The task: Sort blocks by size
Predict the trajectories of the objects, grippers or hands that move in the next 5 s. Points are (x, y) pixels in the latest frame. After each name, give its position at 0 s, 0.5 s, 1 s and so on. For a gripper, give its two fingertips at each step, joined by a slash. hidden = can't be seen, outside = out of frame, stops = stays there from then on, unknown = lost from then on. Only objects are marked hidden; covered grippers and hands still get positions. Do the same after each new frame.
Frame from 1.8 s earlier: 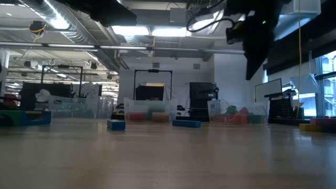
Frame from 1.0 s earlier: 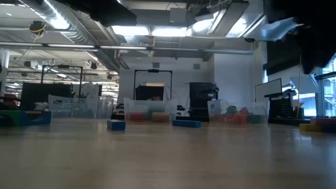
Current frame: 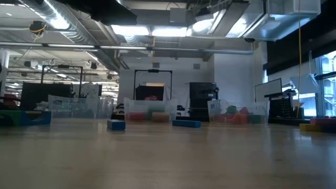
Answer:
red wooden block: hidden hidden hidden hidden hidden (261, 68) (243, 77) (240, 99) (253, 111) stops
robot's left gripper: (136, 22)/(136, 19) (137, 22)/(136, 19) (137, 22)/(136, 19) (137, 22)/(136, 19) (136, 22)/(136, 19) (136, 23)/(136, 19) (136, 23)/(136, 19) (137, 21)/(137, 17) (136, 23)/(135, 20) (128, 30)/(126, 21) (77, 73)/(81, 68)
robot's right gripper: outside outside outside outside outside (268, 72)/(269, 73) (249, 77)/(250, 76) (246, 99)/(248, 98) (240, 96)/(248, 94) (212, 53)/(216, 58) (218, 26)/(216, 37)

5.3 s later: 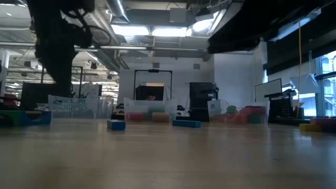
blue arch block: (36, 118) (36, 118) (36, 118) (37, 116) (65, 101) (123, 78) (182, 70) (223, 82) (223, 88) (227, 97) (230, 107)
robot's left gripper: (62, 85)/(68, 85) (48, 101)/(53, 109) (38, 118)/(42, 126) (38, 120)/(39, 125) (65, 101)/(66, 103) (135, 70)/(138, 68) (187, 64)/(191, 61) (224, 73)/(229, 71) (223, 80)/(229, 79) (217, 84)/(224, 82) (213, 65)/(220, 62)
robot's right gripper: (209, 43)/(209, 51) (199, 49)/(199, 56) (199, 49)/(199, 55) (199, 49)/(199, 56) (199, 49)/(199, 56) (230, 5)/(227, 16) outside/(235, 2) outside outside outside outside

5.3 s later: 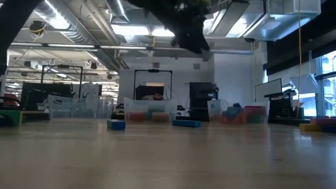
green arch block: (8, 118) (8, 118) (8, 118) (8, 118) (8, 118) (19, 112) (62, 93) (161, 64) (204, 75) (208, 89) (213, 102)
robot's left gripper: (200, 51)/(207, 49) (162, 40)/(166, 38) (85, 49)/(84, 44) (30, 82)/(35, 83) (3, 107)/(8, 112) (1, 123)/(4, 126) (74, 85)/(74, 85) (164, 62)/(165, 61) (206, 73)/(208, 72) (224, 81)/(225, 80) (219, 87)/(225, 86)
robot's right gripper: outside outside outside outside outside/(228, 1) outside/(228, 1) outside outside outside stops

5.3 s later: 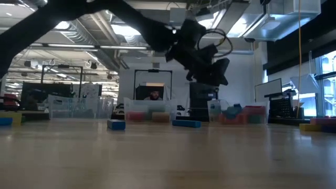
robot's left gripper: (218, 83)/(225, 82) (206, 71)/(213, 70) (188, 56)/(194, 54) (166, 25)/(169, 19) (130, 1)/outside outside outside outside outside outside outside

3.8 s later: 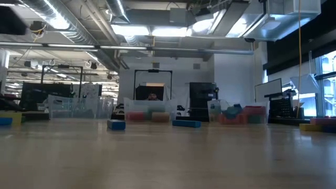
yellow wooden block: hidden hidden hidden hidden hidden hidden hidden (50, 7) (110, 34) (170, 62) (222, 88)
robot's left gripper: outside outside outside outside outside outside outside (56, 18)/(49, 1) (179, 27)/(183, 20) (213, 63)/(219, 60) (220, 83)/(226, 82)

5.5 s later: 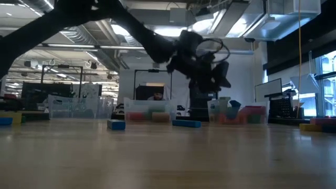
robot's left gripper: (221, 86)/(230, 84) (204, 65)/(211, 64) (159, 27)/(162, 20) (81, 7)/outside outside outside outside outside outside (146, 14)/(145, 12) (215, 34)/(217, 33)

